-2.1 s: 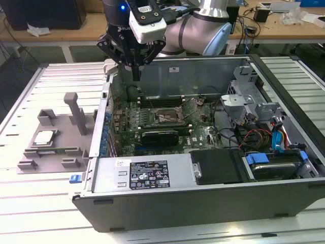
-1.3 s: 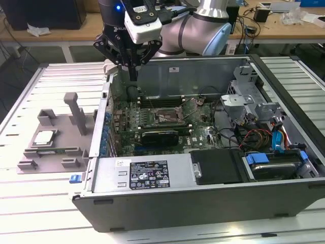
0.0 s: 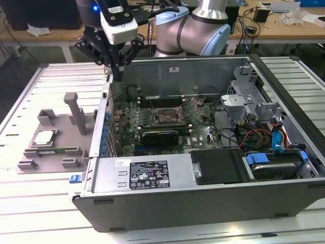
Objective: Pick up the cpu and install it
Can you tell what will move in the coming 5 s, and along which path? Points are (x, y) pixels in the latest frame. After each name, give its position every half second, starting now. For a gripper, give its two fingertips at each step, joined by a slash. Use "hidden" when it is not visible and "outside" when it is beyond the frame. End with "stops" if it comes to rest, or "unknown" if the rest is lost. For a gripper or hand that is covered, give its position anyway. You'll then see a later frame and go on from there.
gripper: (120, 80)/(120, 80) (116, 80)/(115, 80) (111, 80)/(111, 80) (107, 80)/(106, 80) (102, 80)/(102, 80) (96, 80)/(96, 80) (87, 81)/(87, 81) (79, 81)/(79, 81) (70, 82)/(70, 82) (61, 86)/(61, 86) (52, 91)/(51, 91)

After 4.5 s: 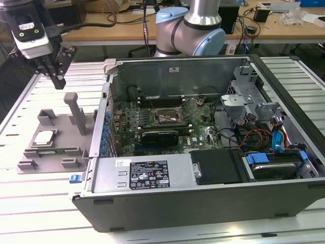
gripper: (61, 86)/(61, 86) (52, 91)/(51, 91) (44, 96)/(43, 96) (40, 99)/(40, 99) (39, 101)/(39, 101) (39, 101)/(39, 101) (39, 101)/(39, 101) (39, 103)/(39, 103) (41, 107)/(40, 107) (42, 111)/(42, 111) (41, 116)/(41, 116)

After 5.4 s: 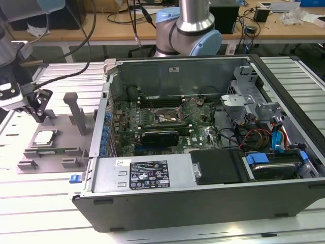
gripper: (41, 119)/(40, 119) (41, 124)/(41, 124) (40, 126)/(40, 126) (41, 129)/(41, 129) (41, 132)/(41, 132) (41, 135)/(40, 135) (41, 135)/(40, 135) (43, 135)/(38, 135) (48, 135)/(32, 135) stops

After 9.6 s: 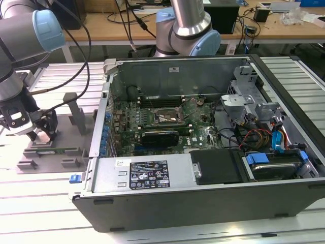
square silver CPU: (43, 137) (43, 137) (43, 137) (43, 137) (43, 137) (42, 136) (41, 135) (38, 132) (37, 130) (36, 129) (35, 127)
gripper: (52, 137)/(35, 138) (51, 137)/(35, 138) (51, 137)/(35, 137) (51, 137)/(35, 137) (51, 136)/(35, 137) (51, 136)/(35, 137) (50, 134)/(33, 135) (48, 132)/(32, 132) (46, 129)/(29, 130) (45, 127)/(28, 128) (44, 125)/(27, 126)

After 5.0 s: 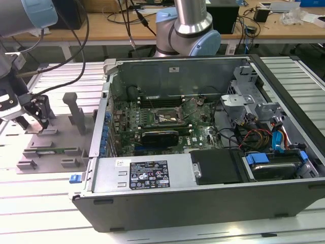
square silver CPU: (35, 127) (33, 125) (32, 123) (31, 122) (29, 120) (28, 117) (26, 115) (24, 111) (21, 106) (17, 101) (14, 96)
gripper: (44, 125)/(27, 126) (43, 123)/(26, 124) (42, 122)/(25, 122) (41, 120)/(23, 120) (40, 118)/(22, 119) (38, 115)/(20, 116) (37, 113)/(18, 114) (35, 110)/(16, 111) (32, 105)/(13, 106) (29, 101)/(10, 102) (25, 94)/(5, 95)

